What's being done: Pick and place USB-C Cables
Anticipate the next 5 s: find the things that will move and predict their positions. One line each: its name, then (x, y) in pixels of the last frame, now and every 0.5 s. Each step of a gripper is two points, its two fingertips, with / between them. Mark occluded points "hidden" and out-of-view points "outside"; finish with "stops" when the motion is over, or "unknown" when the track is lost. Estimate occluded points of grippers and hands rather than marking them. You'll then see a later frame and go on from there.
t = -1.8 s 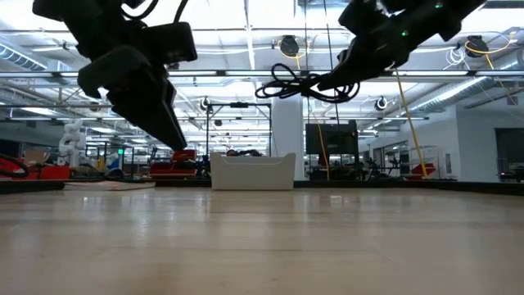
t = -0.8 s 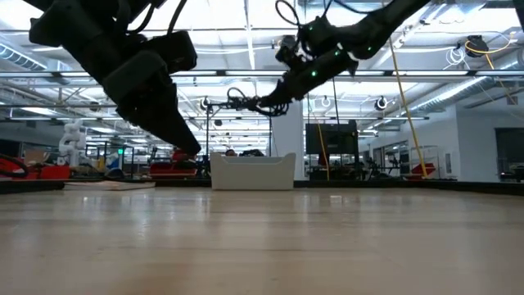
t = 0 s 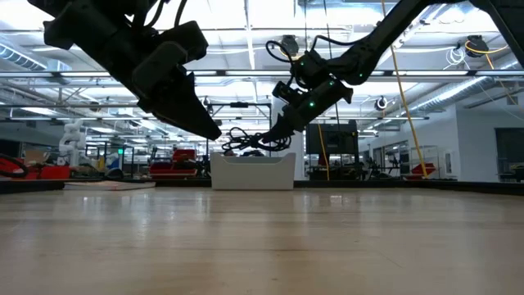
coiled black USB-C cable: (256, 142) (257, 147) (258, 151) (257, 158) (255, 164) stops
robot's left gripper: (218, 136)/(220, 135) (220, 134)/(222, 132) (220, 134)/(222, 132) (228, 125)/(231, 123) (237, 117)/(241, 114) (245, 78)/(248, 72) (230, 43)/(233, 36) (229, 53)/(233, 47) (219, 77)/(223, 73) (202, 93)/(203, 87) (203, 96)/(205, 92)
robot's right gripper: (265, 141)/(266, 140) (265, 145)/(265, 145) (268, 150)/(268, 150) (267, 150)/(268, 149) (266, 128)/(268, 128) (280, 79)/(281, 83) (323, 47)/(320, 53) (360, 56)/(356, 59) (369, 98)/(369, 98) (381, 119)/(381, 119) (385, 106)/(385, 106)

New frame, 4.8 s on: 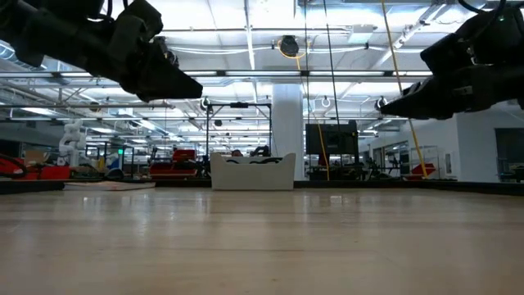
robot's left gripper: (202, 93)/(203, 89) (203, 96)/(204, 93) (178, 79)/(177, 75) (152, 78)/(151, 77) (147, 79)/(146, 79) (147, 80)/(147, 80) (148, 80)/(148, 80) (148, 80)/(148, 79) (145, 71)/(144, 70) (135, 67)/(135, 66) (127, 72)/(127, 72)
robot's right gripper: (381, 106)/(381, 106) (388, 99)/(388, 99) (396, 96)/(396, 96) (399, 98)/(399, 98) (398, 99)/(398, 99) (400, 90)/(400, 90) (403, 91)/(403, 91) (408, 81)/(408, 81) stops

